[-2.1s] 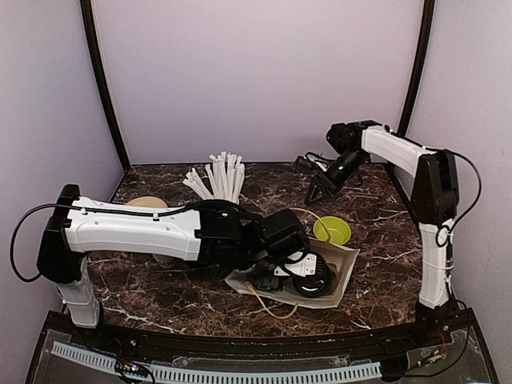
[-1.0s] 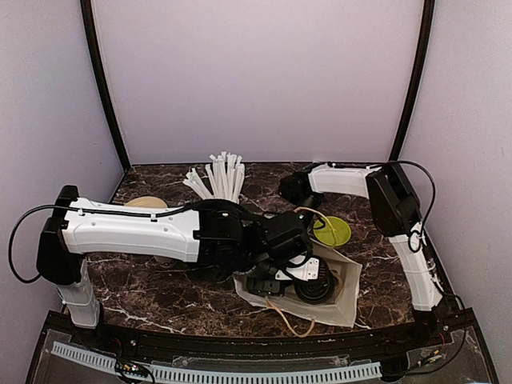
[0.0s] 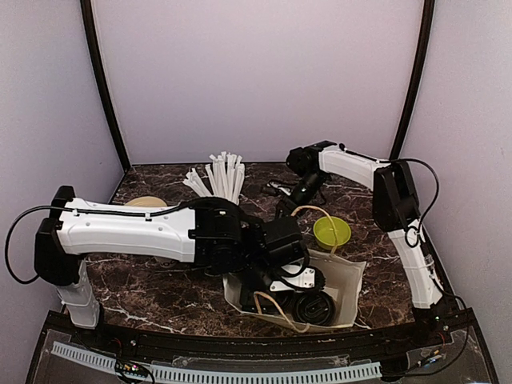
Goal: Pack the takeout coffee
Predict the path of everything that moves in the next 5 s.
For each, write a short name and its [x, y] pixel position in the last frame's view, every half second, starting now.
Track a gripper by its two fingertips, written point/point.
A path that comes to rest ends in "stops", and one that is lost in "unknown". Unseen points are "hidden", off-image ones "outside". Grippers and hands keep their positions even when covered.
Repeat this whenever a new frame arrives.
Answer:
cream paper bag with handles: [294, 280] [295, 276] [297, 271] [298, 266] [299, 260] stops
robot's left gripper: [275, 277]/[273, 308] [278, 272]/[276, 301] [282, 268]/[281, 297] [286, 254]/[288, 288] [289, 245]/[292, 281] [299, 194]/[308, 235] [258, 127]/[281, 165] [165, 138]/[186, 141] [178, 161]/[192, 160] [187, 167]/[197, 166] [192, 168]/[199, 168]
robot's right gripper: [276, 230]/[282, 226] [307, 182]/[313, 176] [339, 161]/[338, 146] [349, 189]/[338, 167] [343, 188]/[332, 168] [341, 185]/[331, 166] [337, 177]/[331, 160] [364, 173]/[371, 168] [371, 183]/[378, 178] stops

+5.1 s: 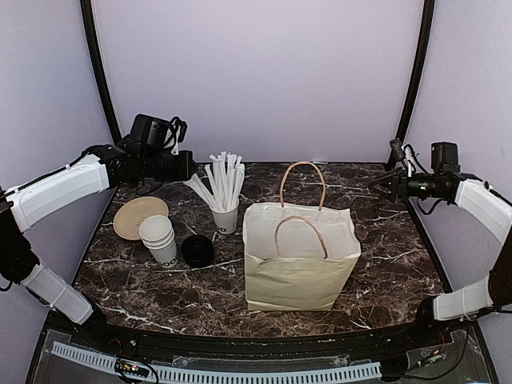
white paper-wrapped straw: [211, 199] [210, 163] [217, 138] [270, 189] [303, 233] [302, 242] stops
robot's left gripper: [195, 168]/[197, 168] [183, 123]/[184, 123] [165, 78]/[165, 77] [237, 137]/[237, 137] [260, 166]/[276, 172] [181, 137]/[199, 139] [191, 163]/[207, 165] [197, 158]/[211, 159] [210, 165]/[219, 165] [217, 169]/[222, 169] [216, 158]/[217, 158]
robot's right gripper: [370, 185]/[376, 180] [369, 187]/[375, 182] [368, 189]/[375, 184] [368, 190]/[375, 185] [367, 193]/[374, 188] [367, 195]/[374, 190] [367, 195]/[374, 190] [366, 198]/[372, 193] stops

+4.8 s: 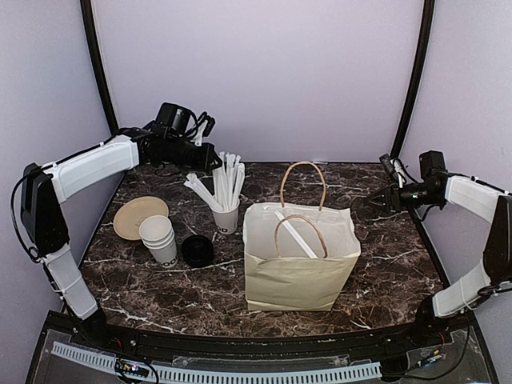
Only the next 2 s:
white paper-wrapped straw: [222, 191] [216, 148] [239, 124] [274, 183] [281, 238]
robot's left gripper: [220, 165]/[222, 165] [200, 105]/[201, 105] [204, 70]/[204, 69] [288, 169]/[288, 169] [254, 141]/[278, 156]
robot's right gripper: [365, 201]/[372, 196] [364, 199]/[370, 195] [365, 197]/[371, 193] [366, 196]/[372, 191] [374, 171]/[385, 163]

